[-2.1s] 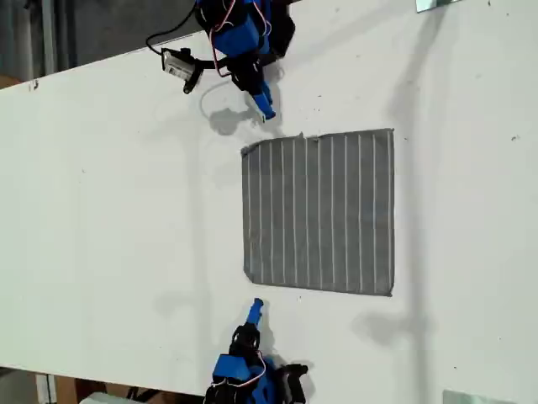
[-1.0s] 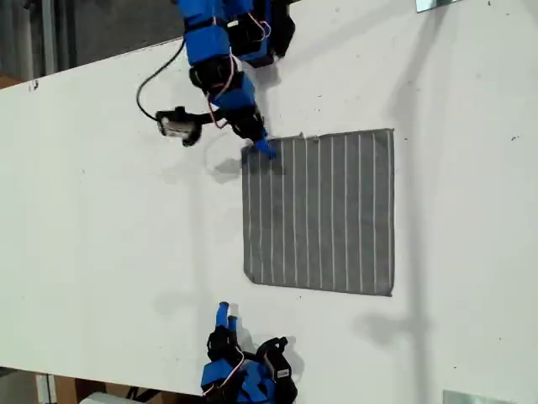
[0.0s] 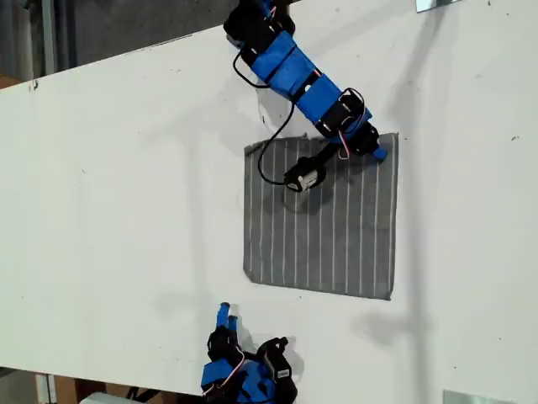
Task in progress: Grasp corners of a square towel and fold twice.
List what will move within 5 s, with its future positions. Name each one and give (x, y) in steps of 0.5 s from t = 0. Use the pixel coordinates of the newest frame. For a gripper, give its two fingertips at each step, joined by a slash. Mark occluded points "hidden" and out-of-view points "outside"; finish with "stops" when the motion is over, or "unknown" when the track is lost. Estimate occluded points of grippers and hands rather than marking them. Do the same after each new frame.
gray striped towel: (321, 215) (321, 212) (320, 212) (320, 212) (320, 212) (320, 212) (318, 213) (316, 215) (322, 211) (318, 209) (295, 208)
robot's left gripper: (232, 313)/(228, 305) (247, 312)/(243, 305) (307, 288)/(312, 277) (362, 303)/(371, 289) (384, 289)/(395, 275) (381, 289)/(392, 275) (383, 288)/(383, 287) (372, 294)/(372, 294) (372, 274)/(372, 274) (358, 276)/(358, 276) (302, 274)/(302, 274)
robot's right gripper: (369, 146)/(355, 133) (376, 152)/(375, 151) (366, 154)/(365, 154) (365, 154)/(365, 153) (365, 154)/(365, 153) (365, 154)/(365, 153) (368, 155)/(367, 154) (367, 154)/(367, 154) (368, 156)/(368, 156) (331, 160)/(330, 159) (293, 159)/(293, 159)

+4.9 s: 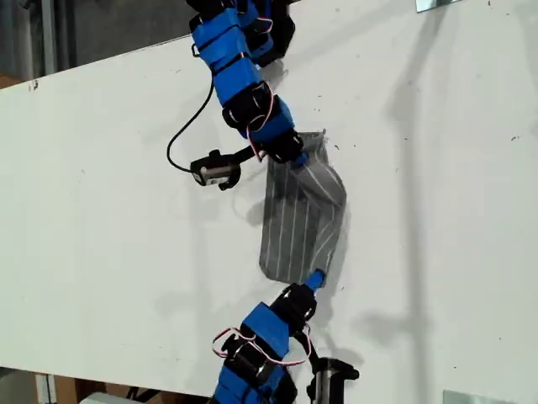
gray striped towel: (301, 207) (280, 210) (278, 207) (288, 198) (288, 198) (288, 198) (288, 198) (288, 199) (286, 199) (284, 197) (286, 190)
robot's left gripper: (324, 275)/(324, 275) (265, 281)/(265, 281) (262, 284)/(262, 284) (279, 281)/(279, 281) (289, 278)/(289, 276) (320, 260)/(325, 251) (313, 263)/(317, 253) (306, 270)/(306, 269) (300, 267)/(300, 267) (270, 262)/(271, 262) (273, 266)/(273, 266)
robot's right gripper: (304, 161)/(303, 161) (259, 153)/(259, 152) (268, 143)/(268, 143) (287, 130)/(287, 129) (288, 131)/(288, 131) (290, 132)/(290, 132) (296, 133)/(295, 133) (300, 134)/(300, 134) (300, 135)/(300, 135) (300, 138)/(300, 137) (302, 133)/(302, 133)

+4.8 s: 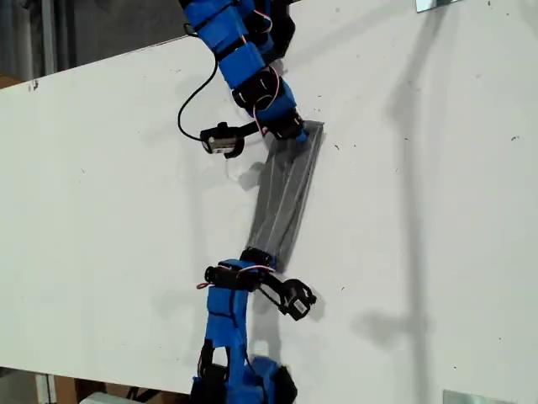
gray striped towel: (284, 195) (288, 182) (288, 181) (288, 181) (289, 181) (289, 181) (284, 188) (276, 200) (269, 211) (257, 186) (245, 148)
robot's left gripper: (271, 264)/(271, 264) (273, 266)/(273, 266) (274, 265)/(276, 260) (270, 270)/(276, 257) (258, 296)/(261, 282) (264, 306)/(265, 294) (264, 313)/(263, 301) (247, 317)/(245, 306) (244, 314)/(241, 304) stops
robot's right gripper: (302, 137)/(302, 137) (301, 120)/(301, 120) (308, 122)/(304, 114) (300, 104)/(294, 85) (303, 102)/(298, 83) (309, 109)/(304, 90) (314, 127)/(313, 126) (290, 128)/(290, 127) (264, 174)/(264, 173) (251, 177)/(251, 176) (220, 106)/(220, 105)

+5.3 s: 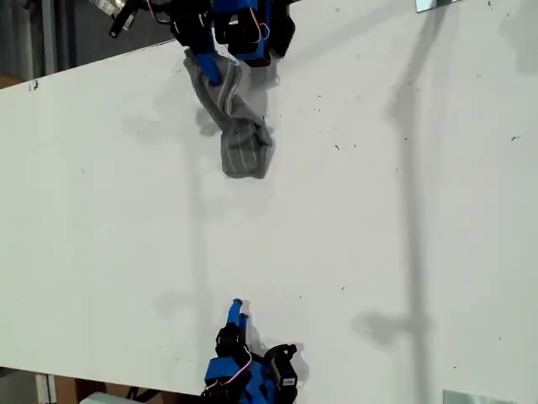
gray striped towel: (236, 122) (247, 130) (251, 138) (251, 140) (251, 140) (251, 142) (252, 146) (253, 150) (255, 145) (257, 139) (259, 151)
robot's right gripper: (213, 89)/(213, 89) (237, 103)/(237, 102) (239, 140)/(239, 139) (250, 163)/(250, 162) (247, 153)/(247, 151) (239, 146)/(238, 131) (236, 134)/(235, 117) (252, 137)/(252, 118) (261, 111)/(262, 91) (261, 108)/(262, 89) (263, 106)/(264, 83)

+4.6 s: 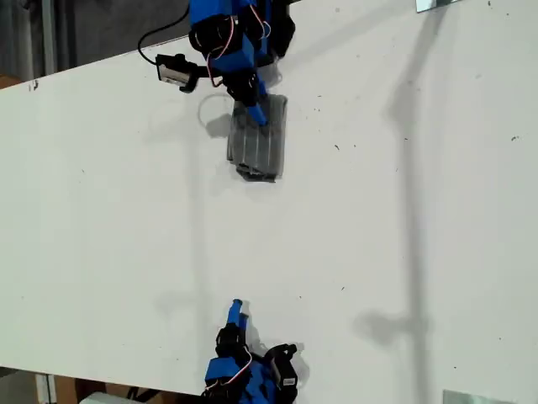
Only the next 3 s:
gray striped towel: (257, 137) (260, 155) (262, 173) (265, 178) stops
robot's right gripper: (262, 104)/(263, 84) (263, 109)/(263, 86) (269, 150)/(263, 127) (272, 159)/(265, 136) (267, 130)/(262, 109) (267, 109)/(267, 100) (267, 104)/(271, 88)

